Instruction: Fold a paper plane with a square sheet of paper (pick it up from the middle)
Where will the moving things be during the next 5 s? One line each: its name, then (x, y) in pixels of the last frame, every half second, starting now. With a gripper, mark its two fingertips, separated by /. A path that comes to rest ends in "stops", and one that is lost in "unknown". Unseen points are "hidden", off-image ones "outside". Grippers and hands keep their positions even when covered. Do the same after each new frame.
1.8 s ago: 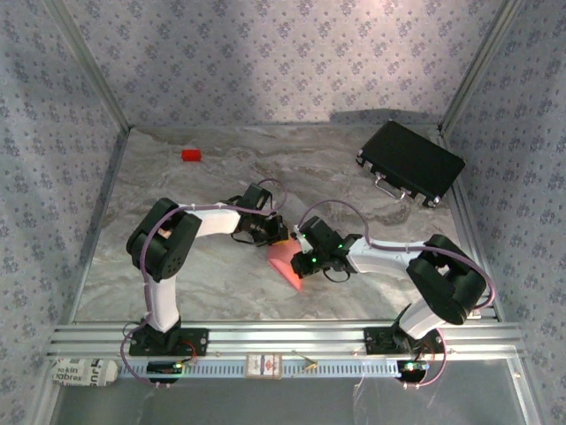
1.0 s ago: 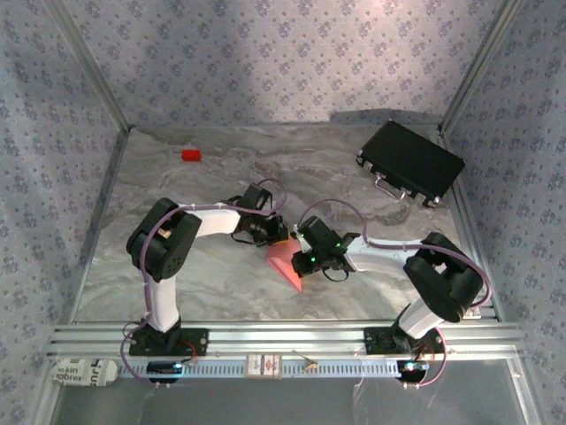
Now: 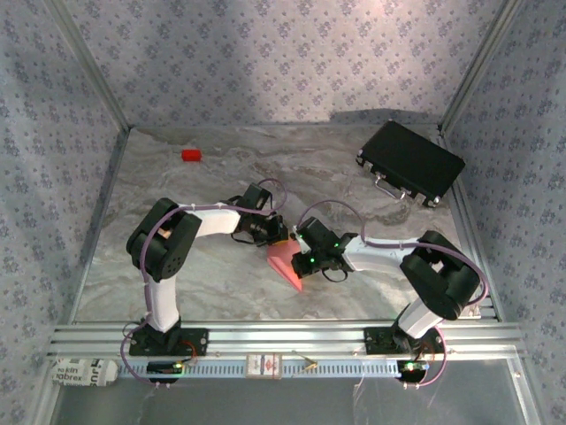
robot's left gripper: (287, 241)/(288, 240) (287, 241)/(288, 240) (286, 241)/(288, 240) (282, 233)/(287, 231) (281, 250)/(281, 250) (286, 259)/(286, 259) (285, 263)/(285, 263) stops
robot's right gripper: (296, 267)/(296, 267) (296, 267)/(296, 267) (296, 266)/(296, 266) (295, 266)/(295, 265) (295, 264)/(295, 264) (296, 263)/(296, 263) (296, 263)/(296, 263) (296, 263)/(297, 263) (296, 257)/(300, 257) (282, 278)/(283, 278) (285, 281)/(285, 281)

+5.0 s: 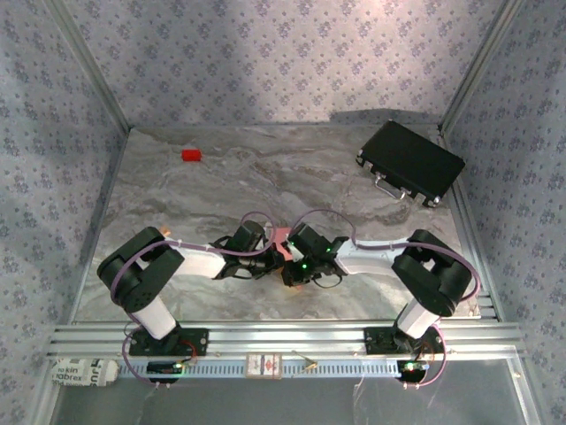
robot's left gripper: (285, 264)/(285, 264) (285, 264)/(285, 264) (287, 264)/(287, 264) (287, 264)/(287, 264) (287, 264)/(287, 264) (287, 264)/(288, 263) (290, 264)/(290, 264) (286, 266)/(286, 266) (275, 257)/(275, 257) (265, 254)/(265, 254) (267, 249)/(267, 249)
robot's right gripper: (285, 281)/(285, 281) (286, 281)/(286, 281) (291, 284)/(292, 284) (299, 290)/(300, 290) (290, 273)/(291, 273) (295, 280)/(296, 280) stops

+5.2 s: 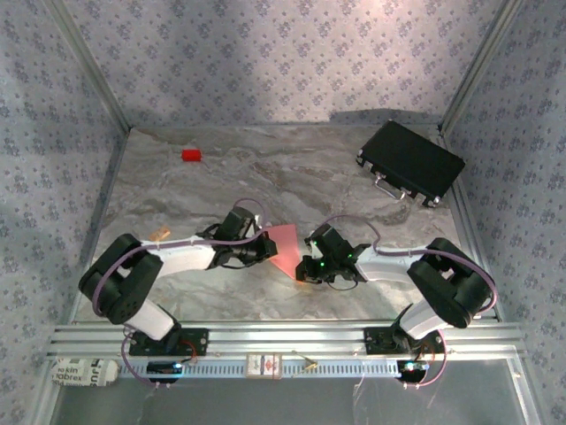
robot's left gripper: (277, 252)/(277, 252) (278, 258)/(278, 258) (279, 258)/(279, 258) (279, 258)/(279, 258) (281, 258)/(281, 258) (281, 258)/(281, 258) (281, 261)/(281, 261) (272, 254)/(277, 251) (262, 255)/(268, 251) (265, 258)/(272, 254) (265, 259)/(274, 252)
robot's right gripper: (297, 277)/(298, 277) (299, 278)/(300, 278) (284, 267)/(284, 267) (287, 273)/(287, 273) (301, 282)/(301, 282) (312, 283)/(312, 283) (317, 268)/(324, 269) (314, 263)/(325, 264) (303, 261)/(313, 262) (298, 258)/(305, 259) (301, 256)/(302, 256)

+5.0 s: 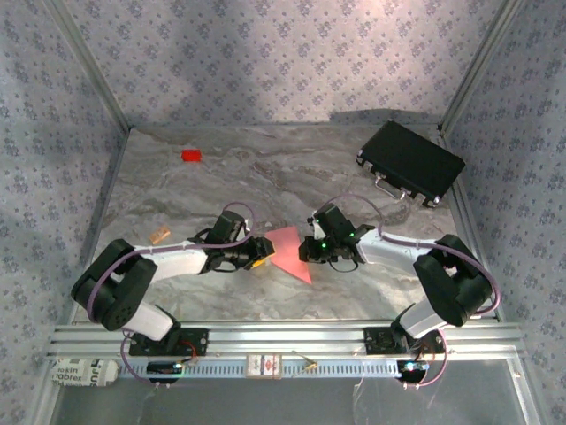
robot's left gripper: (265, 259)/(274, 252) (268, 258)/(278, 250) (279, 250)/(282, 247) (279, 249)/(281, 247) (280, 248)/(282, 246) (280, 247)/(282, 245) (280, 247)/(282, 245) (280, 246)/(282, 244) (281, 246)/(282, 245) (281, 246)/(282, 245) (275, 249)/(283, 242)
robot's right gripper: (301, 256)/(302, 256) (303, 254)/(305, 254) (304, 253)/(307, 254) (302, 255)/(314, 252) (291, 276)/(301, 265) (296, 270)/(303, 262) (298, 268)/(302, 264) (299, 267)/(300, 265) stops

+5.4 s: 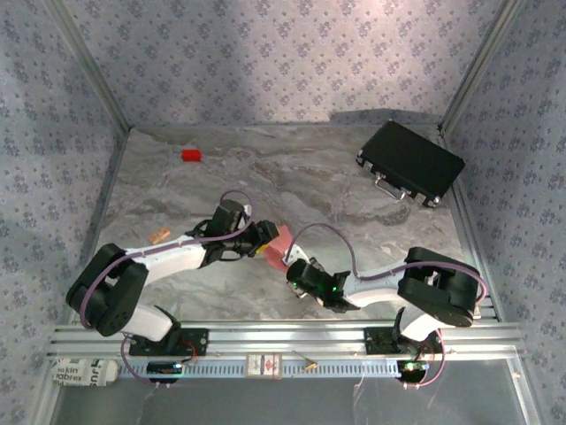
robot's left gripper: (269, 244)/(279, 235) (267, 243)/(277, 234) (270, 241)/(275, 237) (276, 245)/(278, 243) (284, 243)/(285, 241) (285, 245)/(287, 243) (287, 245)/(290, 242) (284, 242)/(286, 241) stops

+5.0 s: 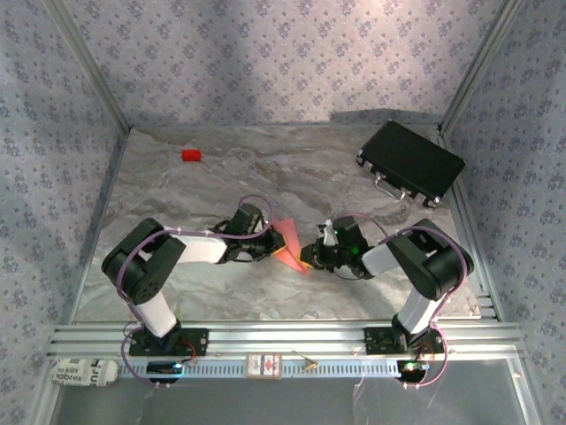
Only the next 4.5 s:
robot's left gripper: (284, 246)/(285, 245) (293, 239)/(294, 238) stops
robot's right gripper: (297, 258)/(297, 258) (297, 258)/(297, 258) (297, 258)/(297, 258) (297, 258)/(297, 258) (299, 260)/(302, 262) (303, 264)/(303, 265) (305, 267)/(308, 268) (307, 269)/(308, 269) (308, 271)/(309, 271) (310, 273)/(311, 273)

